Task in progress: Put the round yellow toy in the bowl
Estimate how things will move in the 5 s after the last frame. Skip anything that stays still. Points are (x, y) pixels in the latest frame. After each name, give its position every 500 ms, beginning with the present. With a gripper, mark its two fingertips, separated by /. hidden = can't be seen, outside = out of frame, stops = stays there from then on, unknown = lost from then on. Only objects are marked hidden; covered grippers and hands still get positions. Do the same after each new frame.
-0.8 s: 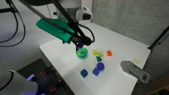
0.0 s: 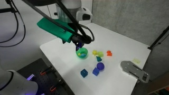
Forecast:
gripper: (76, 51)/(65, 44) (78, 47)/(67, 41) (81, 43)/(72, 39) (88, 45)/(81, 41) (92, 46)/(86, 42) (94, 47)/(88, 43) (95, 48)/(89, 44) (95, 49)/(90, 45) (96, 51)/(92, 47) (96, 53)/(92, 49) (96, 55)/(92, 51)

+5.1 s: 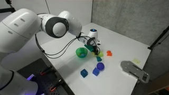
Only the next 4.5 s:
yellow spiky ball: (94, 53) (95, 51) (90, 50) (84, 50) (79, 51) (76, 52) (77, 52) (79, 53) stops
gripper: (96, 55)/(93, 52) (96, 52)/(94, 51) (93, 51)/(91, 49) (86, 52)/(83, 50) (80, 53)/(77, 52) (78, 53)/(75, 52) (81, 53)/(74, 50) (84, 49)/(77, 46) (89, 45)/(82, 42) (90, 41)/(82, 37)

